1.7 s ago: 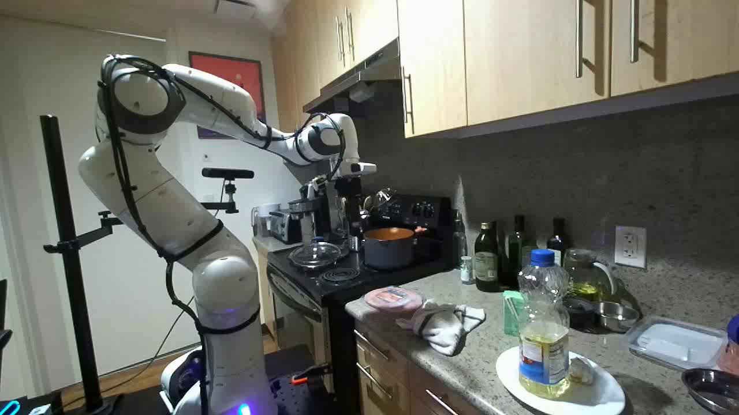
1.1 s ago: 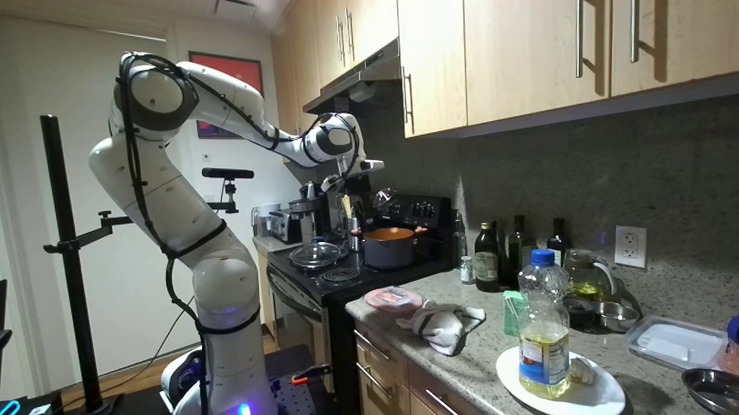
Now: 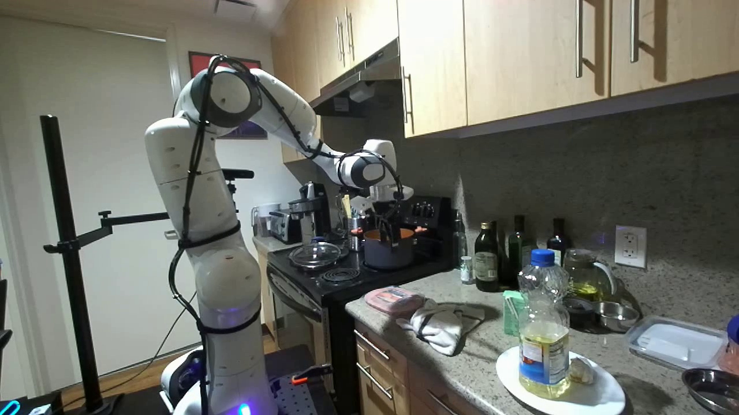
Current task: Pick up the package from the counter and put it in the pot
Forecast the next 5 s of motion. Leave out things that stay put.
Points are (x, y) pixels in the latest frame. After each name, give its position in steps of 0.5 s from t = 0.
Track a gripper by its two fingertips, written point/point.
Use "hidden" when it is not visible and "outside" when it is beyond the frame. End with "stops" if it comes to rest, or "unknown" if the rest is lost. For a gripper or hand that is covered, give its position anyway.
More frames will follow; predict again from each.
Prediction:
pink meat package: (394, 300) (394, 300) (394, 300) (394, 300) (394, 300) (394, 300) (394, 300) (395, 299) (397, 296) (396, 290) (396, 283)
gripper: (395, 252)/(384, 242) (391, 260)/(382, 249) (397, 270)/(391, 256) (403, 295)/(398, 278) (406, 312)/(403, 293) (406, 317)/(404, 295) (405, 314)/(405, 291) (407, 312)/(406, 288) (411, 306)/(407, 283) (415, 295)/(408, 274) (415, 282)/(408, 267)

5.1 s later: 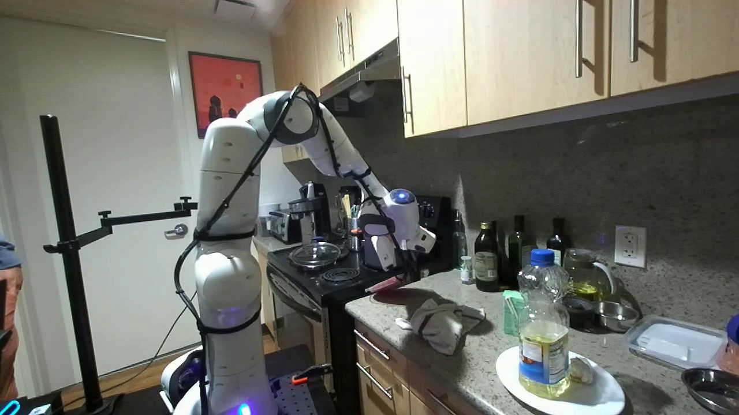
gripper: (414, 281)/(408, 269) (413, 273)/(410, 268) (414, 263)/(412, 260) (414, 260)/(411, 257) (410, 256)/(407, 253) (406, 253)/(403, 251) (403, 253)/(400, 251) (401, 247)/(398, 245) stops

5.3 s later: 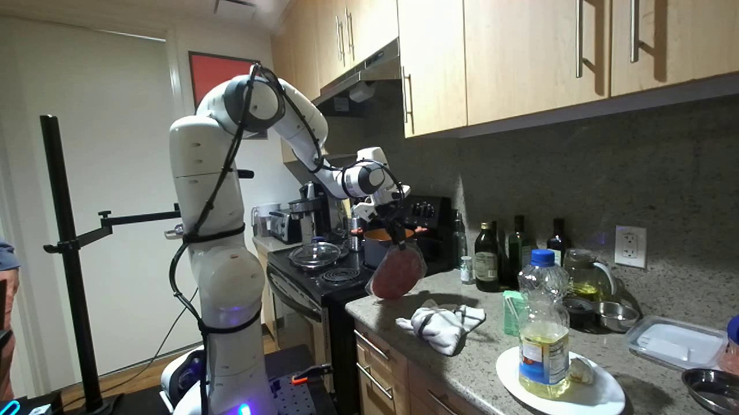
pink meat package: (397, 271) (396, 270) (395, 269) (394, 269) (392, 268) (391, 261) (391, 248) (391, 233) (391, 211) stops
gripper: (403, 248)/(397, 244) (405, 247)/(394, 238) (402, 249)/(392, 238) (399, 253)/(395, 248) (398, 252)/(396, 250) (396, 246)/(394, 244) (394, 229)/(392, 228) (393, 212)/(391, 212) (389, 190)/(386, 191) (388, 180)/(385, 181) (388, 183)/(385, 184)

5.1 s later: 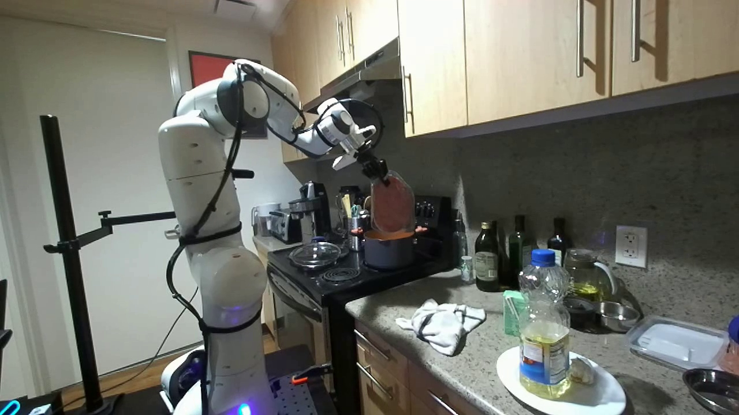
pink meat package: (393, 205) (401, 201) (406, 192) (395, 190) (388, 196) (384, 203) (381, 211) (380, 216) (381, 220) (381, 224) (382, 227)
gripper: (388, 184)/(385, 185) (398, 180)/(395, 182) (402, 171)/(399, 172) (392, 171)/(389, 172) (385, 176)/(382, 176) (384, 183)/(380, 183) (382, 192)/(378, 193) (381, 198)/(378, 198) (384, 202)/(381, 201) (385, 206)/(382, 205) (386, 213)/(383, 212)

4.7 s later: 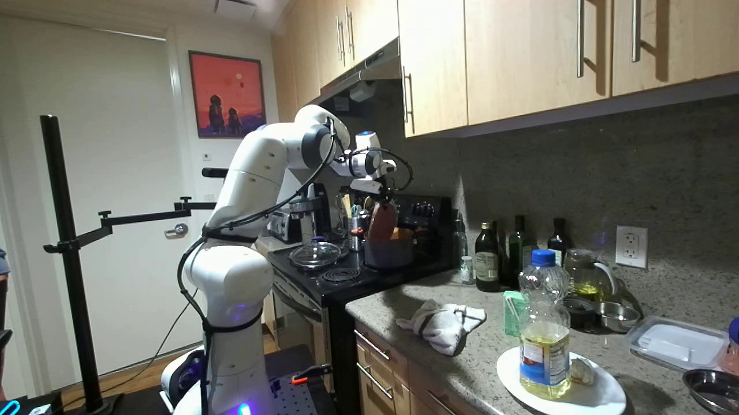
pink meat package: (381, 225) (382, 228) (382, 231) (383, 231) (383, 232) (383, 233) (385, 234) (385, 235) (388, 240) (389, 244) (389, 248)
gripper: (385, 208)/(382, 207) (386, 215)/(384, 214) (386, 220)/(383, 219) (386, 222)/(383, 221) (385, 224)/(382, 223) (386, 225)/(383, 224) (387, 226)/(384, 224) (387, 226)/(384, 225) (389, 232)/(381, 227) (392, 235)/(378, 227) (392, 227)/(377, 220)

